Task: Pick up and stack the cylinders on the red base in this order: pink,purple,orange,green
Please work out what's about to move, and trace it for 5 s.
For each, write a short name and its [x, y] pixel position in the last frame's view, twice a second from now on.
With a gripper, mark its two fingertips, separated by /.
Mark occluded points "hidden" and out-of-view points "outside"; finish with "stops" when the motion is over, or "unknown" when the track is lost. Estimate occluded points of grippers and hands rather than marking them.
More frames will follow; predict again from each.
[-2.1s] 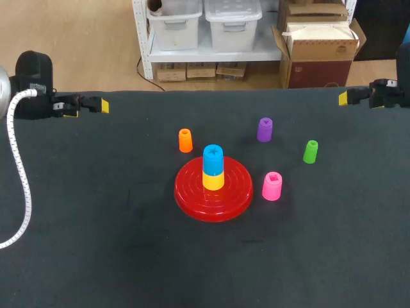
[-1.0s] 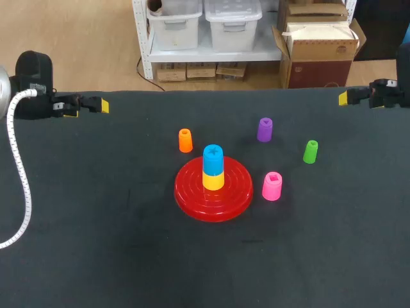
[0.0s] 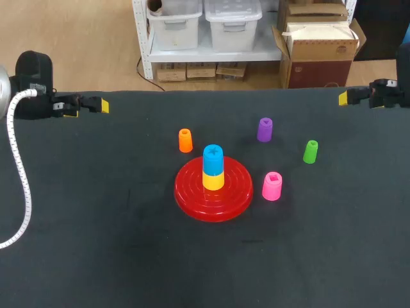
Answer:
robot's left gripper: [77, 113]/[106, 109] [81, 111]/[107, 122] [87, 106]/[96, 132] [90, 108]/[86, 139] [94, 106]/[92, 141] [103, 110]/[100, 145] [101, 107]/[102, 139] [104, 107]/[105, 140] stops
robot's right gripper: [342, 102]/[371, 105] [342, 102]/[371, 105] [342, 102]/[371, 105] [342, 102]/[371, 105] [342, 102]/[371, 105] [342, 102]/[371, 105] [342, 102]/[371, 105] [342, 102]/[371, 105] [342, 102]/[371, 105] [310, 113]/[338, 108] [277, 162]/[300, 143]

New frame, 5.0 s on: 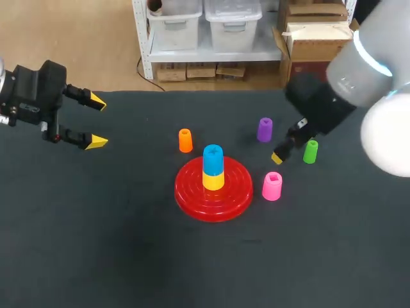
pink cylinder: [272, 186] [272, 186] [272, 186] [272, 186] [272, 186] [272, 186] [272, 186] [272, 187] [262, 165] [229, 125] [220, 127]
robot's right gripper: [276, 160]/[300, 142] [274, 176]/[291, 150] [266, 184]/[284, 160] [264, 193]/[287, 169] [263, 189]/[285, 165] [263, 189]/[287, 167] [268, 187]/[283, 173] [270, 186]/[281, 176] [266, 156]/[275, 147] [232, 119]/[238, 108] [223, 123]/[227, 113]

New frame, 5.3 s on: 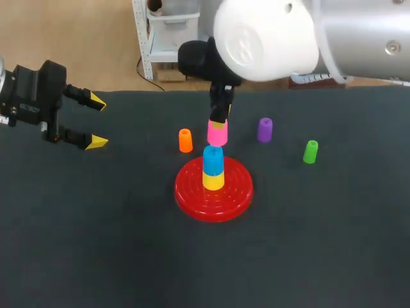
pink cylinder: [218, 131] [217, 137] [214, 139] [212, 140] [212, 140] [213, 144] stops
robot's right gripper: [219, 128]/[223, 117] [219, 134]/[222, 123] [215, 134]/[218, 124] [213, 136]/[216, 126] [215, 137]/[219, 127] [213, 140]/[216, 130] [216, 143]/[220, 133] [210, 137]/[216, 125] [222, 112]/[240, 86] [266, 107]/[290, 88] [265, 125]/[289, 109]

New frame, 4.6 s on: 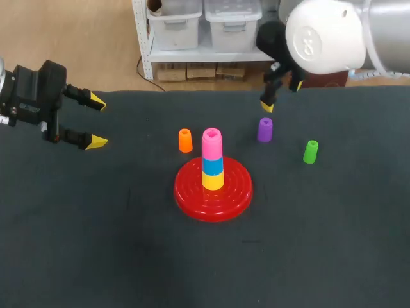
purple cylinder: [265, 130] [265, 130] [265, 130] [265, 130] [264, 128] [250, 110] [226, 84] [222, 110] [219, 114] [220, 110] [220, 109]
robot's right gripper: [269, 110]/[293, 91] [264, 128]/[287, 111] [256, 131]/[280, 114] [262, 127]/[274, 119] [263, 129]/[272, 122] [252, 100]/[259, 93] [229, 79]/[231, 69] [230, 111]/[229, 100] [224, 113]/[223, 102] [225, 106]/[224, 95] [224, 106]/[224, 95]

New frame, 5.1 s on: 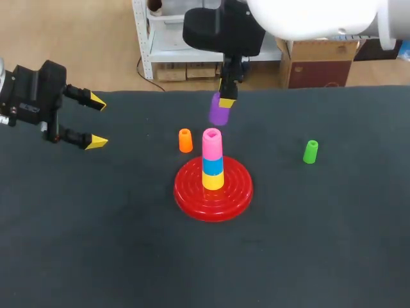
purple cylinder: [220, 109] [224, 116] [219, 121] [214, 124] [213, 127] [211, 127] [212, 127] [213, 128] [213, 130] [213, 132] [213, 128]
robot's right gripper: [224, 106]/[224, 95] [229, 113]/[227, 102] [222, 118]/[219, 108] [216, 119]/[214, 110] [214, 122]/[212, 114] [213, 121]/[211, 113] [217, 122]/[215, 113] [219, 121]/[216, 112] [214, 122]/[211, 113] [216, 127]/[214, 119] [219, 113]/[213, 97]

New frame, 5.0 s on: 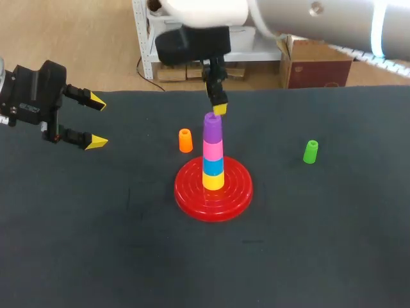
orange cylinder: [185, 141] [185, 141] [185, 141] [185, 141] [185, 141] [185, 141] [185, 141] [185, 141] [185, 141] [186, 139] [188, 131]
robot's right gripper: [219, 113]/[213, 97] [212, 95]/[208, 65] [172, 109]/[181, 84] [161, 129]/[175, 105] [176, 139]/[193, 116] [176, 140]/[192, 119] [178, 143]/[194, 122] [179, 145]/[195, 124] [181, 145]/[192, 129] [184, 142]/[190, 134] [189, 120]/[194, 113]

